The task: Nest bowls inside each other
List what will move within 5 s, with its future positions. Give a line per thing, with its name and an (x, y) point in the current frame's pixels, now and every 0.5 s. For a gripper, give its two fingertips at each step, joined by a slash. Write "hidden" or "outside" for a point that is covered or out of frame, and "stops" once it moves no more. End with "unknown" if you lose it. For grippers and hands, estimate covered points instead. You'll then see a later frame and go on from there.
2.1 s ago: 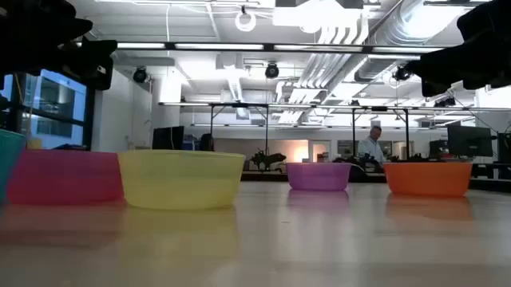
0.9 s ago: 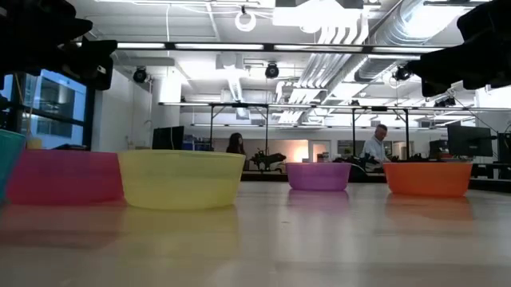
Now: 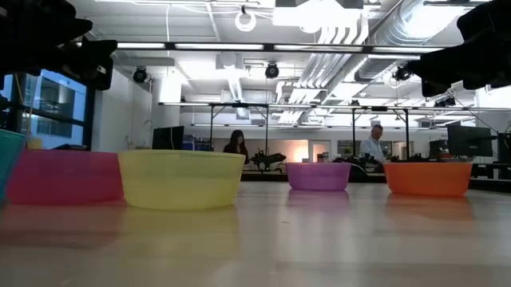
robot's left gripper: (115, 45)/(93, 28) (115, 44)/(93, 28) (111, 5)/outside outside outside (126, 20)/outside (132, 38)/(122, 13) stops
robot's right gripper: (419, 62)/(407, 68) (419, 62)/(407, 68) (418, 41)/(407, 52) (415, 21)/(406, 37) (410, 15)/(403, 32) (407, 2)/(401, 18) outside/(410, 10) (464, 81)/(471, 87) (451, 111)/(461, 113) (443, 146)/(453, 150) (440, 159)/(450, 163)

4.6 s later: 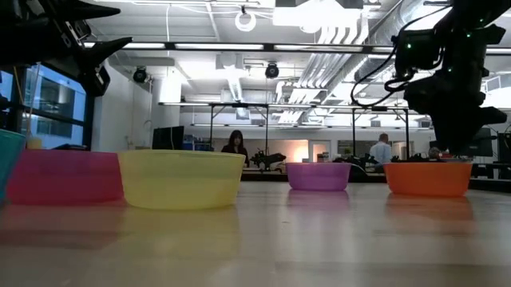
orange bowl: (428, 179) (428, 179) (428, 179) (397, 157) (346, 134) (317, 159) (309, 171) (300, 172) stops
purple bowl: (319, 176) (319, 176) (319, 176) (319, 176) (319, 176) (317, 176) (309, 176) (300, 177) stops
robot's left gripper: (131, 39)/(121, 14) (132, 39)/(122, 15) (132, 40)/(122, 16) (133, 54)/(124, 30) (133, 57)/(125, 33) (131, 55)/(122, 31) (131, 66)/(123, 42) (131, 66)/(123, 42) (128, 71)/(120, 46) (126, 95)/(119, 71) (127, 94)/(119, 70)
robot's right gripper: (444, 150)/(454, 153) (439, 161)/(449, 165) (441, 172)/(444, 173) (416, 153)/(416, 153) (355, 125)/(355, 125) (334, 157)/(334, 157) (319, 155)/(328, 159) (318, 151)/(328, 156) (325, 113)/(333, 119) (456, 62)/(453, 72) outside

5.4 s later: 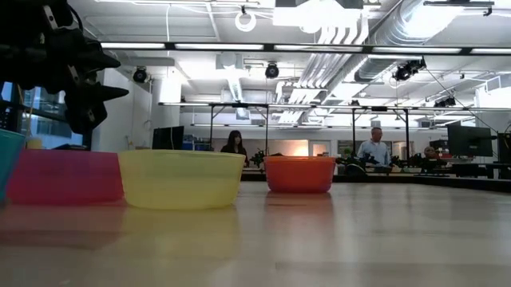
green bowl: hidden hidden hidden hidden hidden hidden hidden (392, 88) (333, 110) (303, 127) (300, 138)
robot's left gripper: (127, 93)/(121, 69) (128, 92)/(122, 68) (131, 90)/(126, 65) stops
robot's right gripper: outside outside outside outside outside outside outside (398, 93)/(398, 93) (361, 107)/(361, 107) (330, 128)/(330, 128) (329, 137)/(329, 137)

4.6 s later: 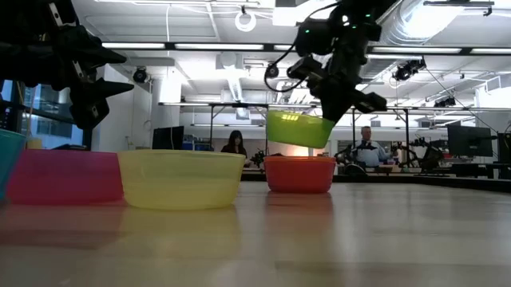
orange bowl: (299, 172) (299, 172) (299, 172) (296, 167) (287, 169) (283, 172) stops
purple bowl: (299, 177) (299, 177) (299, 177) (295, 173) (287, 175) (283, 178) stops
green bowl: (299, 129) (300, 139) (300, 149) (298, 156) (288, 162) (284, 166) stops
pink bowl: (68, 177) (68, 177) (68, 177) (68, 177) (68, 177) (68, 177) (68, 177) (68, 177) (68, 177) (69, 170) (71, 157)
robot's left gripper: (133, 87)/(126, 64) (132, 88)/(126, 64) (133, 88)/(127, 65) (133, 92)/(128, 69) (133, 93)/(129, 70) (129, 107)/(125, 85) (75, 149)/(69, 128) (64, 165)/(68, 146) (60, 165)/(65, 148) (56, 175)/(64, 160) (68, 169)/(68, 168)
robot's right gripper: (327, 129)/(327, 129) (329, 137)/(329, 137) (327, 144)/(327, 144) (328, 155)/(328, 155) (311, 149)/(316, 151) (300, 132)/(313, 138) (302, 101)/(309, 109) (302, 55)/(308, 65) (306, 51)/(311, 60) stops

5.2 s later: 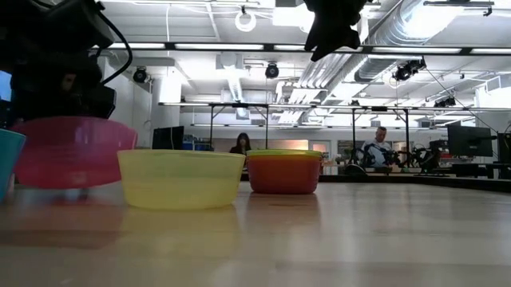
pink bowl: (72, 152) (148, 103) (198, 90) (263, 93) (268, 115) (274, 136) (276, 148) (277, 154) (277, 159) stops
robot's left gripper: (73, 167)/(73, 167) (139, 125)/(139, 125) (184, 106)/(184, 106) (245, 107)/(245, 107) (266, 128)/(266, 128) (261, 143)/(261, 143) (250, 147)/(250, 147) (255, 145)/(262, 141) (240, 123)/(248, 111) (191, 112)/(188, 97) (181, 131)/(180, 119)
robot's right gripper: (307, 52)/(313, 61) (304, 36)/(306, 47) outside outside outside outside/(372, 3) outside/(372, 6) outside/(372, 7) outside/(374, 13) outside/(375, 15) (377, 1)/(375, 17)

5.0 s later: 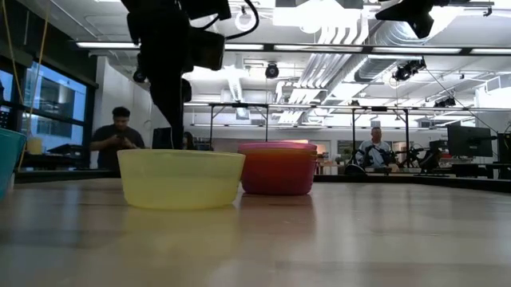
yellow bowl: (181, 179) (181, 179) (181, 179) (188, 179) (198, 163) (231, 115) (271, 109) (275, 130) (279, 148) (279, 150) (279, 153)
robot's left gripper: (181, 131)/(180, 119) (179, 145)/(181, 136) (179, 166)/(183, 162) (188, 165)/(188, 165) (193, 163)/(193, 163) (227, 115)/(227, 115) (253, 107)/(253, 107) (259, 139)/(259, 139) (259, 141)/(260, 140) (253, 142)/(264, 134) (197, 97)/(195, 82)
robot's right gripper: (377, 1)/(375, 17) (378, 5)/(377, 21) (379, 7)/(378, 23) (380, 8)/(378, 23) (381, 10)/(379, 25) (381, 10)/(379, 25) (380, 11)/(379, 26) (380, 13)/(379, 27) (380, 13)/(379, 27) (380, 13)/(379, 27) (383, 19)/(382, 33)

